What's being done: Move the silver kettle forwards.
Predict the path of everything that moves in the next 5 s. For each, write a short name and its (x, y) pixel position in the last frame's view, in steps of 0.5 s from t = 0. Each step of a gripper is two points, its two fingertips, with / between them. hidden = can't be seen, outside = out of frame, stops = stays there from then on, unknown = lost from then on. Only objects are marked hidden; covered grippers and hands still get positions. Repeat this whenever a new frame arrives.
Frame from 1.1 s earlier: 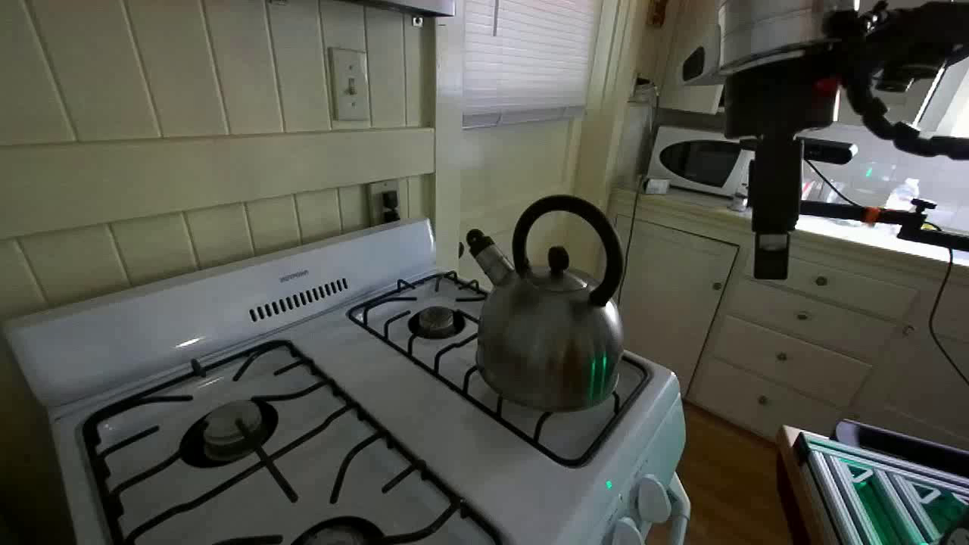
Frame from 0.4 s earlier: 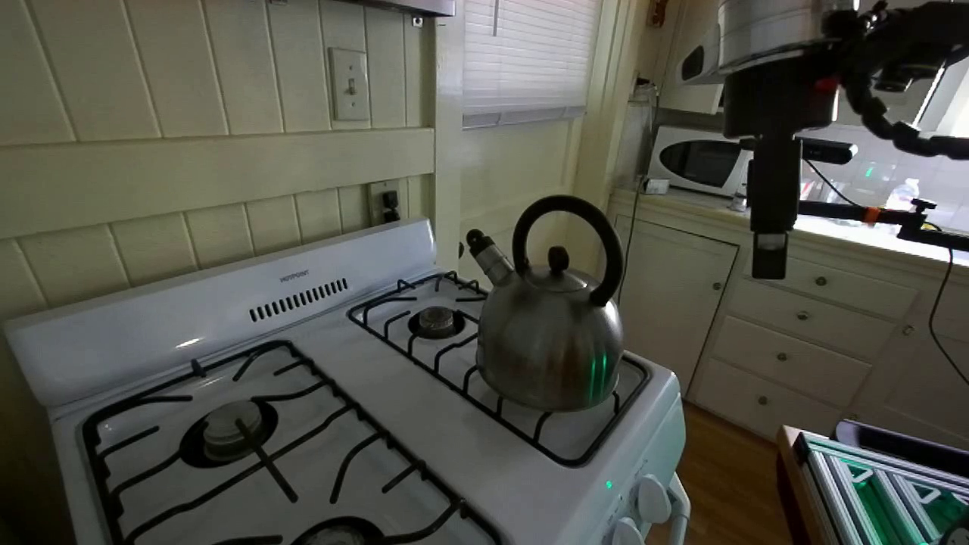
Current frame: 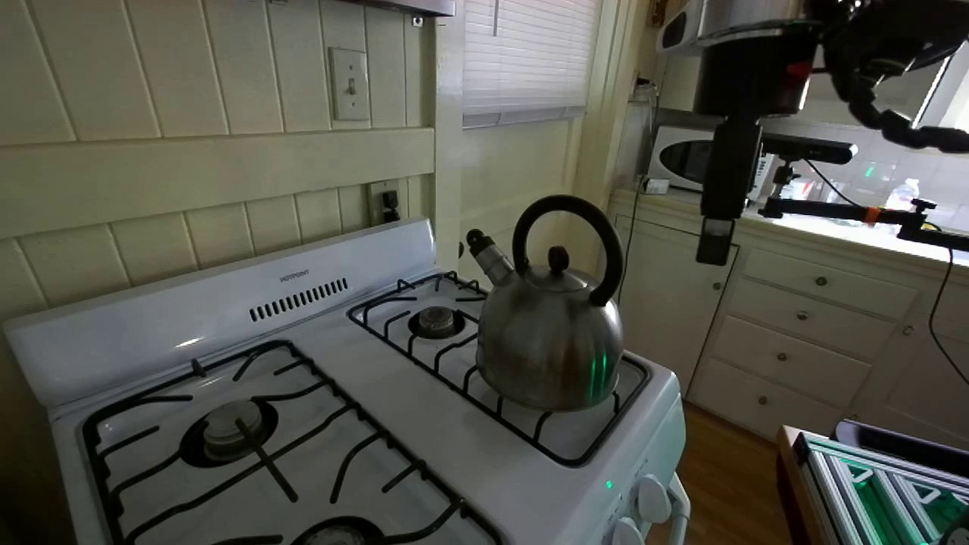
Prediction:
silver kettle with black handle: (550, 316) (550, 316) (550, 316) (550, 316) (550, 316) (550, 316) (549, 316) (546, 314) (534, 307) (513, 296) (487, 277)
gripper: (717, 242)/(711, 265) (666, 225)/(644, 241) (622, 230)/(591, 247) (623, 229)/(590, 245) (615, 216)/(577, 233) (595, 228)/(560, 246) (580, 241)/(567, 248) (570, 241)/(566, 243) (541, 227)/(537, 229) (517, 220)/(512, 222) (489, 199)/(485, 200)

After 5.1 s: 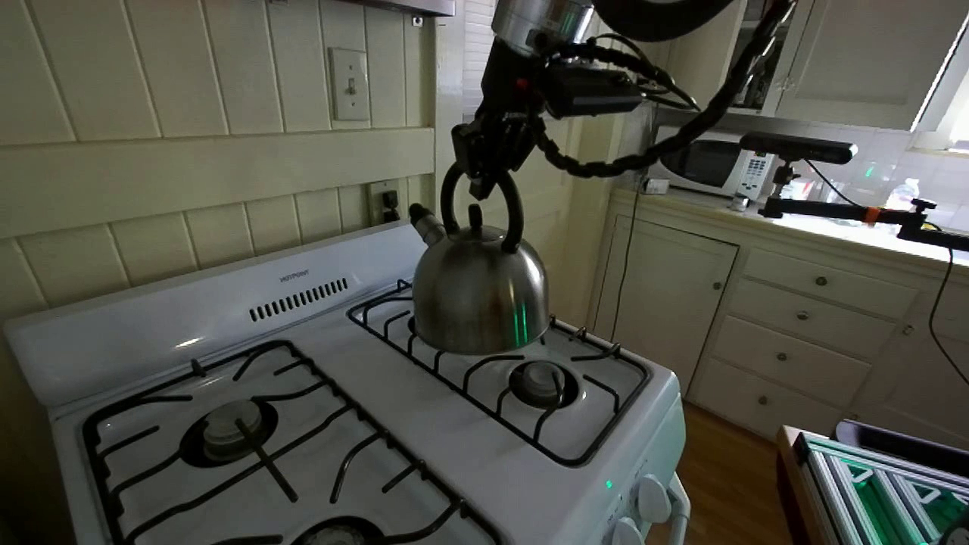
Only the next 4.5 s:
silver kettle with black handle: (480, 271) (448, 258) (436, 257) (428, 258) (421, 259) (422, 259) (427, 261) stops
gripper: (481, 196)/(476, 197) (445, 186)/(440, 187) (423, 185)/(418, 186) (419, 190)/(414, 191) (412, 189)/(408, 190) (412, 189)/(408, 190) (428, 193)/(424, 194) (444, 188)/(429, 193) (465, 153)/(427, 163) (504, 138)/(469, 154)

